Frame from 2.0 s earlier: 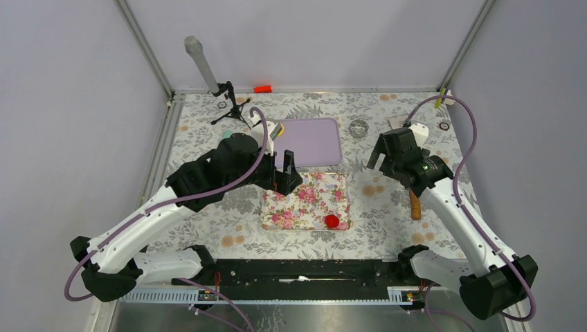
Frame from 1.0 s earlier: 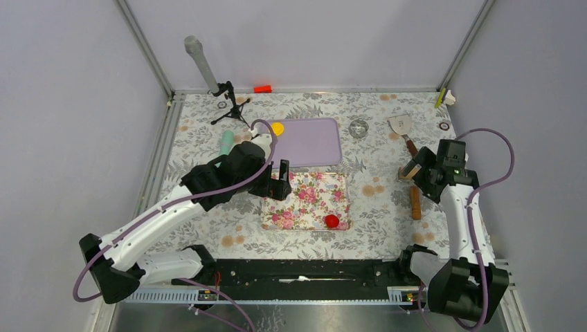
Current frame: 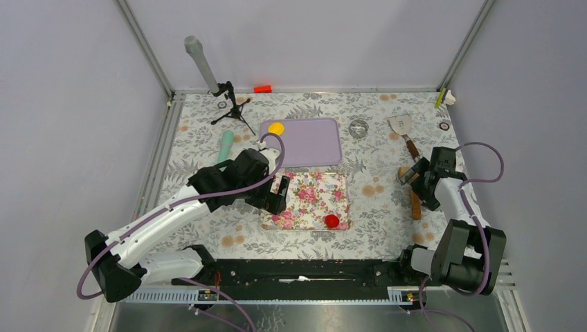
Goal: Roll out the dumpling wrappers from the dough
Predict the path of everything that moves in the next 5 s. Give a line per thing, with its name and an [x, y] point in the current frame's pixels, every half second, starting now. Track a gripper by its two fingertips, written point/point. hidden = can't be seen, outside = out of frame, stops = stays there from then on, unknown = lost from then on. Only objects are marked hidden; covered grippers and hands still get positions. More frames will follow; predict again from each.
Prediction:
wooden dough roller: [414, 191] [407, 190] [403, 189] [401, 187] [389, 184] [380, 182] [378, 181] [376, 181] [375, 181] [373, 179] [366, 174]
robot's left gripper: [260, 196]/[285, 206] [257, 195]/[282, 206] [252, 192]/[278, 203] [246, 174]/[275, 182] [254, 159]/[283, 164] [258, 160]/[285, 161] [271, 167]/[294, 164] [266, 166]/[288, 162] [271, 172]/[292, 166] [271, 173]/[291, 168] [271, 168]/[293, 163]
robot's right gripper: [404, 184]/[423, 202] [394, 191]/[409, 207] [392, 194]/[406, 206] [400, 199]/[404, 202] [387, 192]/[392, 196] [369, 183]/[374, 186] [378, 186]/[384, 189] [372, 186]/[391, 196] [371, 196]/[387, 203] [373, 190]/[380, 193] [363, 178]/[369, 180]

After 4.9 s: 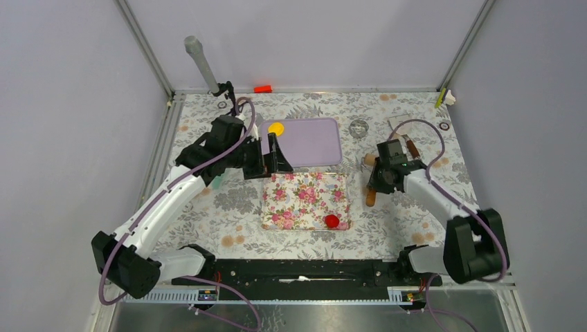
wooden dough roller: [372, 177] [347, 165] [315, 168] [311, 182] [307, 186] [306, 188] [306, 189] [306, 190] [300, 177] [290, 160] [281, 152]
robot's left gripper: [271, 174]/[292, 169] [274, 148]/[296, 143] [277, 146]/[299, 138] [281, 166]/[301, 159] [289, 183]/[307, 176] [298, 190]/[312, 184] [300, 189]/[310, 184] [300, 190]/[307, 188] [298, 188]/[305, 186] [291, 163]/[297, 164] [275, 156]/[280, 163]
robot's right gripper: [369, 186]/[374, 188] [344, 177]/[350, 177] [317, 181]/[322, 178] [316, 196]/[321, 191] [312, 196]/[316, 190] [313, 196]/[317, 190] [315, 199]/[318, 192] [316, 199]/[319, 192] [314, 202]/[328, 179] [333, 169]/[352, 160] [338, 159]/[337, 149]

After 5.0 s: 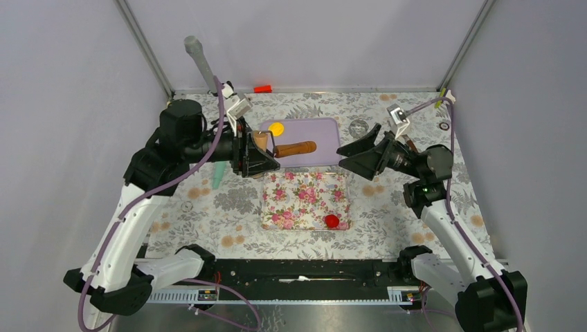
wooden dough roller: [281, 151] [279, 155] [272, 169] [277, 167] [281, 165] [282, 164] [284, 163] stops
robot's left gripper: [275, 156]/[280, 163] [273, 160]/[277, 170] [267, 172]/[269, 184] [274, 170]/[276, 180] [276, 167]/[277, 178] [278, 167]/[279, 177] [277, 164]/[278, 173] [276, 166]/[277, 174] [276, 158]/[279, 164] [276, 161]/[279, 164] [274, 156]/[278, 159]
robot's right gripper: [339, 161]/[337, 149] [340, 179]/[339, 154] [330, 167]/[324, 144] [318, 178]/[307, 153] [312, 172]/[299, 154] [302, 172]/[291, 162] [302, 176]/[290, 161] [302, 175]/[292, 162] [303, 175]/[291, 159] [302, 174]/[291, 159] [294, 164]/[291, 158]

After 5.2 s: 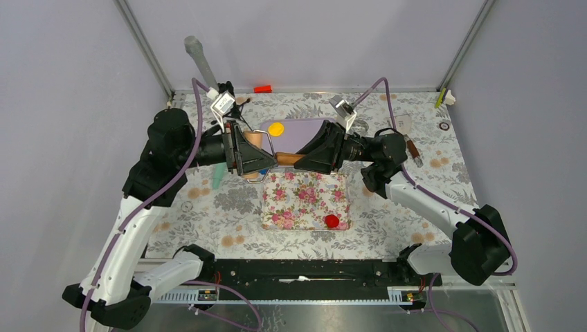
wooden dough roller: [282, 158] [282, 156] [282, 154] [282, 154] [282, 154] [282, 153] [282, 151] [305, 157] [330, 169] [348, 197] [356, 214]
robot's left gripper: [274, 156]/[278, 159] [274, 154]/[278, 156] [274, 154]/[279, 155] [273, 153]/[278, 154] [273, 153]/[278, 154] [273, 151]/[278, 153] [274, 150]/[279, 152] [255, 139]/[275, 142] [227, 162]/[254, 161] [228, 207]/[253, 200] [231, 208]/[255, 199]
robot's right gripper: [293, 164]/[290, 158] [296, 167]/[289, 156] [294, 164]/[289, 155] [295, 162]/[290, 153] [293, 161]/[289, 154] [293, 162]/[288, 155] [292, 159]/[289, 155] [295, 159]/[295, 158] [336, 170]/[342, 173] [357, 206]/[364, 210] [358, 217]/[366, 221]

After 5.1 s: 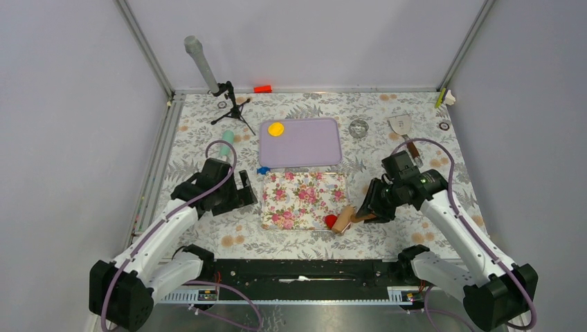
wooden dough roller: [358, 217] [348, 204] [339, 190] [342, 193] [351, 203] [362, 219] [352, 212] [340, 194] [348, 199] [355, 207] [340, 200]
floral tray: [305, 201] [301, 198] [295, 194] [298, 194] [302, 197] [306, 203] [308, 204] stops
red dough piece: [331, 221] [327, 216] [322, 212] [326, 211] [330, 214] [335, 221] [333, 220] [332, 216] [331, 215] [329, 214] [323, 212]
robot's left gripper: [231, 208]/[256, 200] [235, 209]/[259, 201] [242, 204]/[260, 197] [251, 207]/[257, 205] [263, 211]/[264, 211] [265, 215]/[266, 215] stops
robot's right gripper: [356, 216]/[364, 220] [342, 201]/[349, 205] [339, 188]/[345, 192] [344, 189]/[350, 193] [353, 203]/[361, 206] [362, 220]/[369, 223] [350, 215]/[357, 219] [339, 198]/[345, 201] [360, 202]/[368, 204] [355, 206]/[363, 209] [333, 197]/[341, 199]

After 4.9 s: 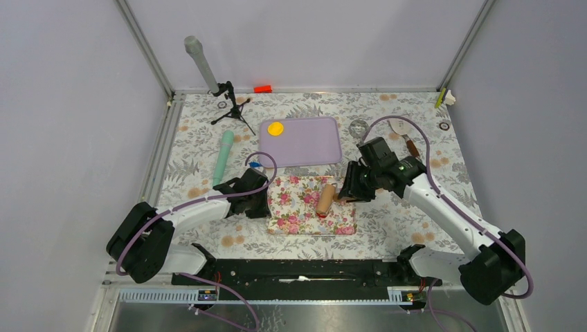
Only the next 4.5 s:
wooden dough roller: [339, 199] [342, 201] [345, 204] [346, 205] [339, 203] [332, 201] [322, 195] [312, 188] [308, 195] [307, 198]
red dough piece: [323, 212] [324, 212] [325, 212] [324, 211] [316, 209] [307, 207] [305, 207] stops
robot's left gripper: [269, 216]/[270, 215] [269, 216]/[270, 215] [270, 216]/[270, 216] [270, 217]/[270, 217] [270, 217]/[270, 217] [270, 217]/[270, 217] [266, 220]/[267, 220] [257, 211]/[268, 209] [243, 203]/[252, 199] [244, 203]/[251, 200]
robot's right gripper: [338, 198]/[346, 199] [333, 188]/[340, 190] [356, 206]/[364, 208] [345, 205]/[353, 206] [328, 197]/[336, 198] [328, 198]/[336, 199] [320, 183]/[328, 183] [314, 189]/[322, 187] [308, 195]/[316, 192] [308, 199]/[316, 196]

